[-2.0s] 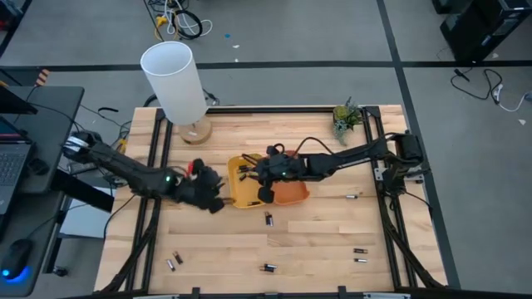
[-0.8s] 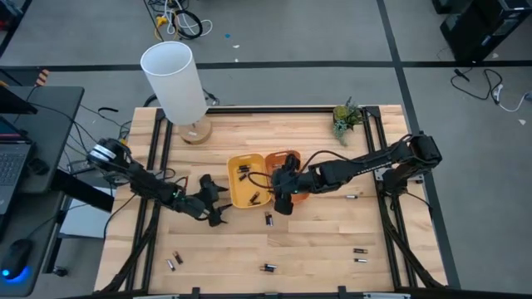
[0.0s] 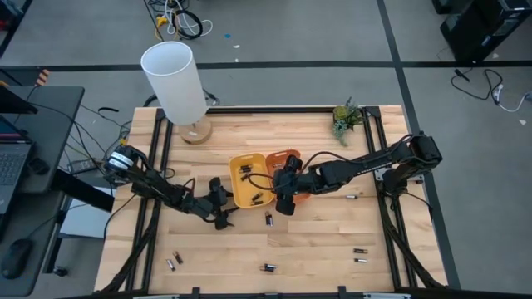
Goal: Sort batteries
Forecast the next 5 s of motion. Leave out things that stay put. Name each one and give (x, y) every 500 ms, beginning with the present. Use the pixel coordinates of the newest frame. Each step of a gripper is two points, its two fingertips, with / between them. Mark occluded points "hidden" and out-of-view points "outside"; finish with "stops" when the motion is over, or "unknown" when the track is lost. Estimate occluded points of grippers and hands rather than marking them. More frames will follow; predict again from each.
silver battery: hidden hidden (235, 218) (243, 216) (270, 179) (289, 167) hidden hidden hidden (298, 177) (298, 177)
silver battery: (352, 197) (352, 197) (352, 197) (352, 197) hidden hidden hidden hidden hidden (316, 193) (296, 179)
robot's left gripper: (236, 197)/(238, 209) (237, 199)/(239, 210) (238, 214)/(237, 224) (247, 209)/(246, 221) (273, 170)/(275, 183) (291, 161)/(293, 172) (292, 166)/(294, 179) (287, 162)/(289, 175) (256, 160)/(260, 172) (247, 158)/(252, 171) (246, 160)/(251, 172)
robot's right gripper: (272, 191)/(275, 178) (276, 191)/(278, 180) (302, 185)/(305, 175) (331, 193)/(334, 185) (342, 199)/(346, 192) (344, 198)/(348, 191) (348, 198)/(351, 191) (353, 202)/(356, 196) (348, 201)/(349, 200) (320, 200)/(320, 200) (295, 183)/(295, 182)

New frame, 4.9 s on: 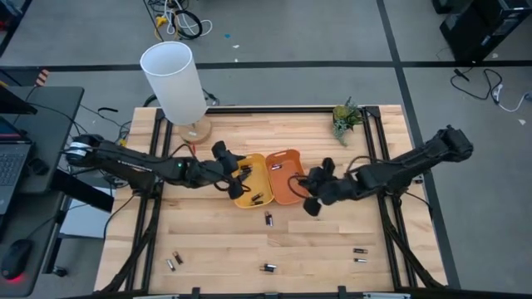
silver battery: (298, 179) (291, 178) (285, 176) (283, 176) (283, 176) (283, 176) (283, 176) hidden hidden hidden hidden
black and copper battery: (360, 251) (360, 251) (360, 251) hidden hidden hidden hidden hidden hidden (260, 171) (259, 173)
robot's left gripper: (246, 158)/(252, 170) (245, 162)/(250, 174) (247, 162)/(252, 174) (262, 172)/(265, 185) (263, 179)/(265, 192) (262, 186)/(264, 199) (262, 186)/(264, 200) (262, 178)/(266, 192) (250, 159)/(256, 171) (245, 166)/(249, 179) (253, 175)/(255, 189)
robot's right gripper: (299, 183)/(300, 183) (292, 180)/(294, 175) (314, 190)/(316, 184) (340, 228)/(342, 221) (352, 244)/(354, 238) (360, 256)/(364, 246) (359, 251)/(363, 244) (323, 218)/(323, 216) (275, 183)/(275, 181) (259, 173)/(260, 168) (272, 178)/(273, 167)

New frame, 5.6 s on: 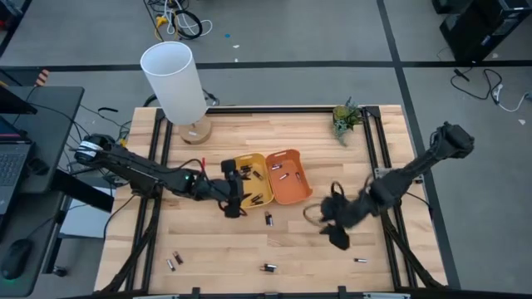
silver battery: (360, 260) hidden hidden (367, 224) hidden hidden hidden hidden hidden hidden hidden
robot's left gripper: (251, 179)/(252, 193) (251, 184)/(251, 197) (248, 186)/(248, 200) (247, 190)/(246, 204) (253, 182)/(254, 196) (257, 173)/(260, 187) (257, 171)/(260, 185) (254, 173)/(256, 186) (256, 179)/(257, 193) (253, 183)/(252, 197) (254, 182)/(253, 196)
robot's right gripper: (320, 233)/(321, 223) (352, 259)/(356, 252) (360, 270)/(362, 263) (359, 267)/(361, 261) (364, 212)/(366, 208) (372, 212)/(374, 209) (374, 215)/(377, 212) (373, 219)/(376, 216) (342, 215)/(343, 215) (306, 188)/(307, 188) (317, 167)/(318, 166)

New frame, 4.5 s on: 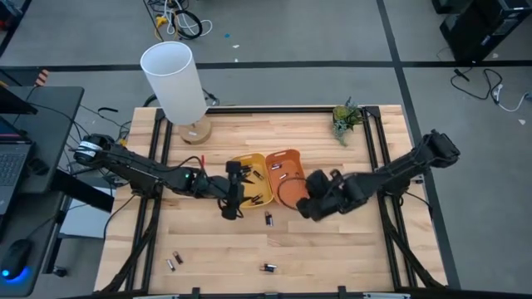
robot's left gripper: (253, 183)/(252, 197) (254, 182)/(253, 196) (262, 177)/(261, 192) (264, 172)/(263, 186) (260, 173)/(259, 186) (259, 173)/(258, 186) (259, 173)/(258, 186) (259, 172)/(257, 186) (263, 164)/(263, 178) (269, 148)/(270, 162) (270, 142)/(272, 156)
robot's right gripper: (306, 188)/(307, 188) (317, 167)/(318, 166) (342, 169)/(345, 168) (350, 157)/(354, 156) (361, 163)/(366, 163) (361, 162)/(365, 162) (356, 155)/(361, 155) (329, 145)/(333, 144) (349, 127)/(356, 127) (347, 134)/(354, 135) (347, 134)/(352, 134)

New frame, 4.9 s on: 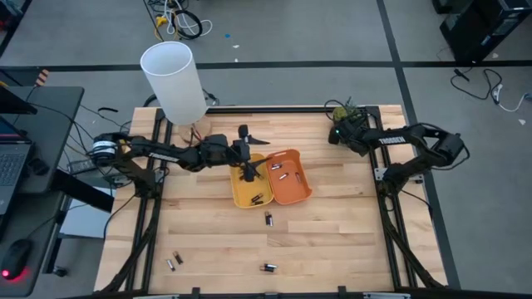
robot's left gripper: (270, 143)/(272, 157) (266, 132)/(270, 145) stops
robot's right gripper: (347, 134)/(352, 135) (346, 135)/(351, 135) (343, 129)/(347, 128) (334, 138)/(338, 137) (330, 128)/(333, 128) (358, 115)/(361, 115) (360, 107)/(362, 107) (368, 118)/(368, 118) (359, 124)/(359, 124) (358, 136)/(359, 136) (358, 140)/(358, 140)

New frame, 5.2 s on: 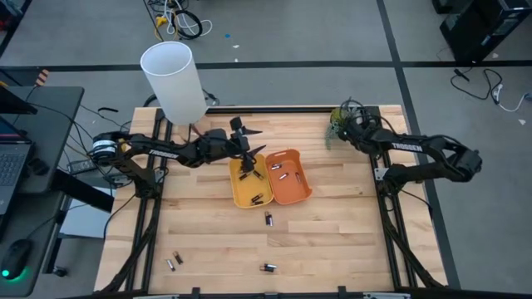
silver battery: hidden hidden hidden hidden hidden hidden (300, 158) (294, 173) (291, 187) (288, 194) (286, 197)
robot's left gripper: (263, 132)/(266, 145) (262, 133)/(266, 146) (262, 134)/(265, 147) (262, 135)/(265, 147) (262, 131)/(266, 144) (262, 129)/(267, 141) (263, 139)/(267, 150) (261, 163)/(263, 176) (251, 170)/(257, 181) (234, 198)/(241, 204) (209, 242)/(216, 244)
robot's right gripper: (358, 141)/(358, 141) (356, 141)/(359, 144) (358, 139)/(362, 142) (360, 144)/(361, 144) (343, 151)/(343, 151) (320, 157)/(321, 157) (302, 161)/(302, 161) (297, 171)/(297, 170) (293, 173)/(295, 168) (301, 183)/(300, 176) (305, 186)/(304, 179)

